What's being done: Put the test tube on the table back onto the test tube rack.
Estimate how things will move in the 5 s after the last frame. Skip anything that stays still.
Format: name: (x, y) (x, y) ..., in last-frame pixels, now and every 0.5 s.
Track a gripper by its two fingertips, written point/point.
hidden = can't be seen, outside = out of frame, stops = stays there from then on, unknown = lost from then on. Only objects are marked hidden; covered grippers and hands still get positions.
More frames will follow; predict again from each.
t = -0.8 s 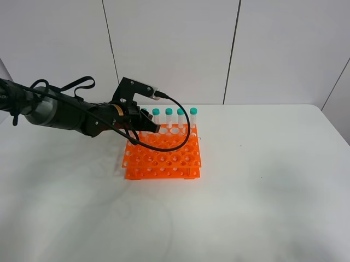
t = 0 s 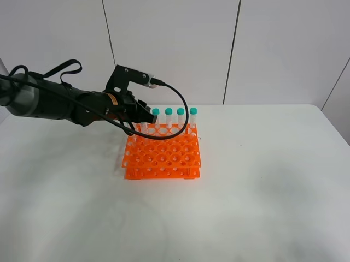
black robot gripper: (155, 120)/(150, 110) (126, 104)/(120, 97) (85, 110)/(79, 108) (80, 125)/(76, 119) (61, 131)/(58, 124) outside outside outside outside outside outside

